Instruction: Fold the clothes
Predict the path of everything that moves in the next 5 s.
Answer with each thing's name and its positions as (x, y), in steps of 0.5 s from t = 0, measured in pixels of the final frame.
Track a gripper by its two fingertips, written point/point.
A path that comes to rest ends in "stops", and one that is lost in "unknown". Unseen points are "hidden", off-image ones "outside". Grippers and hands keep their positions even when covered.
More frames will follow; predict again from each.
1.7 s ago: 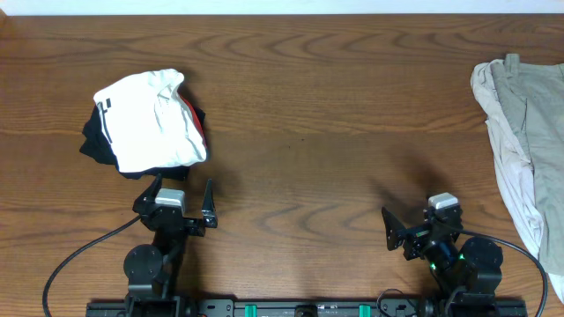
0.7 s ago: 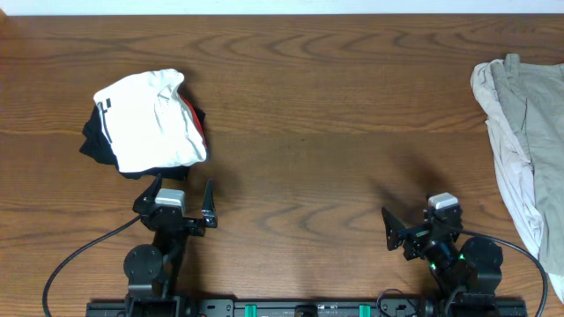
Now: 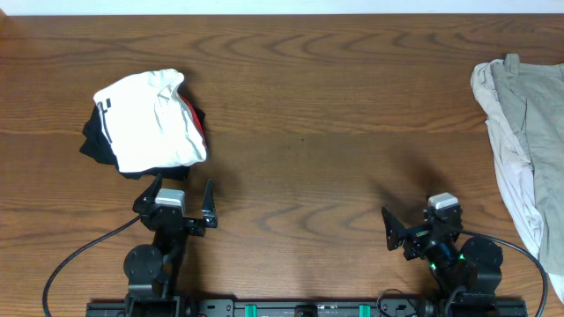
khaki shorts with blue waistband lining: (540, 150) (540, 150) (540, 150) (540, 150) (540, 150) (540, 150) (538, 144) (533, 131) (473, 119) (426, 103) (455, 102)
crumpled white garment: (522, 167) (522, 167) (522, 167) (522, 167) (522, 167) (522, 167) (518, 164) (509, 154) (468, 147) (433, 144) (428, 144)
robot's left gripper: (163, 176)/(210, 182) (163, 176)/(210, 182) (179, 176)/(222, 185) (172, 145)/(216, 141) (189, 127)/(229, 116) (190, 138)/(230, 129) (190, 141)/(230, 130) (190, 144)/(231, 134) (185, 130)/(227, 120) (151, 114)/(203, 109) (150, 115)/(202, 110)
robot's right gripper: (383, 210)/(424, 197) (383, 205)/(424, 192) (381, 195)/(420, 174) (399, 120)/(443, 118) (452, 70)/(496, 85) (511, 89)/(537, 110) (522, 105)/(533, 113) (527, 84)/(527, 84) (431, 39)/(431, 39) (358, 59)/(358, 59) outside

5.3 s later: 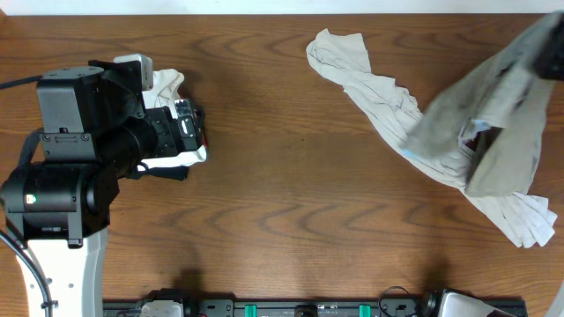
khaki shorts with blue waistband lining: (495, 119) (414, 110) (397, 154) (366, 207) (344, 195) (344, 195) (344, 195) (344, 195) (344, 195) (338, 188) (330, 179)
crumpled white garment: (428, 144) (428, 144) (428, 144) (428, 144) (428, 144) (428, 144) (435, 148) (504, 162) (521, 163) stops
robot's left gripper: (150, 114)/(202, 110) (150, 115)/(202, 112) (143, 115)/(197, 111) (140, 114)/(194, 110) (140, 116)/(194, 112) (140, 119)/(194, 115) (141, 120)/(195, 116) (141, 120)/(195, 116) (163, 123)/(215, 127) (171, 120)/(224, 131) (171, 119)/(224, 130)
robot's right gripper: (550, 19)/(550, 19) (424, 32)/(424, 32) (446, 65)/(446, 65) (415, 53)/(415, 53) (338, 30)/(358, 26) (361, 83)/(383, 85) (394, 108)/(395, 108) (510, 145)/(515, 147) (518, 101)/(534, 117) (394, 111)/(419, 119) (368, 147)/(369, 147)

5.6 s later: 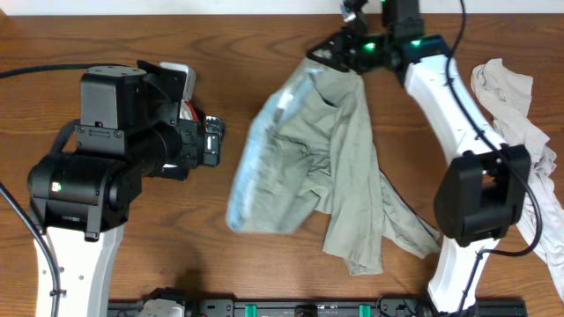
khaki shorts with blue waistband lining: (322, 167) (311, 162) (309, 162) (307, 161) (305, 160) (305, 160) (305, 160) (309, 155) (315, 149) (321, 142) (322, 141)
robot's left gripper: (171, 117)/(224, 127) (172, 128)/(224, 139) (175, 119)/(226, 129) (165, 120)/(218, 129) (158, 119)/(212, 128) stops
robot's right gripper: (305, 54)/(305, 54) (285, 49)/(311, 55) (321, 144)/(351, 139) (314, 215)/(345, 199) (319, 243)/(343, 233) (330, 235)/(338, 233) (325, 239)/(327, 238) (366, 190)/(366, 190) (472, 76)/(472, 76) (449, 83)/(496, 90) (425, 138)/(457, 151)

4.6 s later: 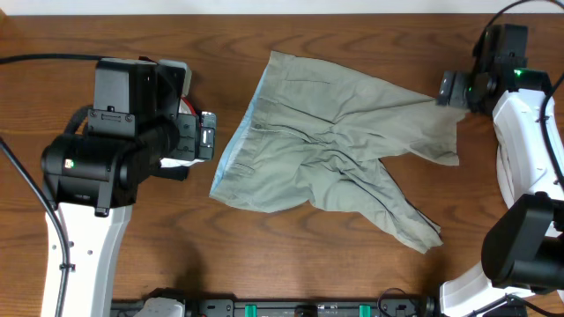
khaki shorts with blue waistband lining: (322, 141) (322, 141) (323, 142) (329, 145) (336, 150) (336, 150) (336, 150) (335, 124) stops
robot's left gripper: (158, 116)/(212, 125) (158, 115)/(212, 125) (158, 115)/(212, 125) (158, 111)/(212, 121) (158, 115)/(212, 124) (175, 120)/(223, 126) (176, 117)/(225, 123) (177, 114)/(225, 120) (178, 120)/(226, 125) (193, 150)/(237, 154) (194, 146)/(237, 151)
robot's right gripper: (443, 95)/(489, 103) (429, 143)/(451, 154) (436, 159)/(444, 165) (474, 186)/(479, 190) (425, 174)/(448, 186) (410, 145)/(410, 145) (395, 128)/(395, 128) (367, 66)/(369, 68) (390, 63)/(407, 74) (421, 110)/(452, 119) (438, 178)/(470, 197)

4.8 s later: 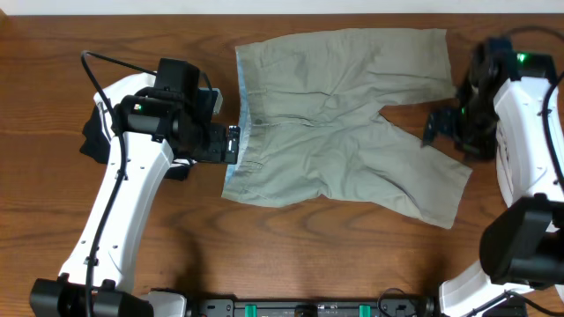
khaki shorts with blue waistband lining: (335, 122) (335, 122) (335, 122) (345, 124) (356, 137) (356, 137) (360, 137) (362, 137) (360, 137) (357, 139) (353, 143)
robot's left gripper: (194, 146)/(237, 151) (194, 146)/(237, 150) (194, 145)/(237, 150) (194, 145)/(237, 150) (194, 145)/(237, 150) (194, 145)/(237, 149) (204, 173)/(245, 176) (233, 203)/(271, 208) (253, 216)/(278, 210) (263, 216)/(264, 216) (237, 195)/(238, 195)
robot's right gripper: (423, 148)/(462, 161) (430, 205)/(458, 226) (433, 212)/(434, 212) (478, 166)/(478, 166) (478, 164)/(508, 181) (440, 218)/(468, 236) (437, 226)/(459, 248) (448, 224)/(466, 244) (448, 224)/(466, 245) (448, 226)/(467, 247) (446, 233)/(470, 256)

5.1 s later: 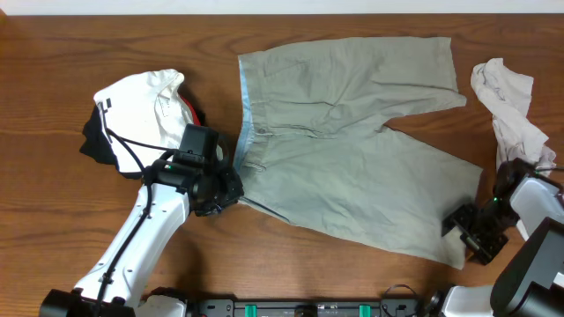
khaki shorts with blue waistband lining: (352, 144) (352, 144) (352, 144) (352, 144) (352, 144) (352, 144) (350, 143) (341, 144) (331, 153) (340, 147) (330, 145)
robot's left gripper: (236, 195)/(237, 195) (235, 194)/(235, 194) (235, 192)/(236, 192) (235, 192)/(236, 192) (235, 191)/(236, 191) (235, 191)/(236, 191) (235, 192)/(236, 191) (228, 196)/(229, 196) (224, 206)/(224, 206) (227, 176)/(228, 176) (208, 148)/(209, 148)
robot's right gripper: (443, 239)/(466, 262) (435, 242)/(457, 264) (455, 200)/(474, 222) (438, 214)/(458, 237) (432, 234)/(452, 258) (437, 253)/(443, 262) (444, 251)/(444, 251) (472, 223)/(472, 223) (501, 182)/(501, 182) (458, 104)/(458, 104) (412, 79)/(412, 79)

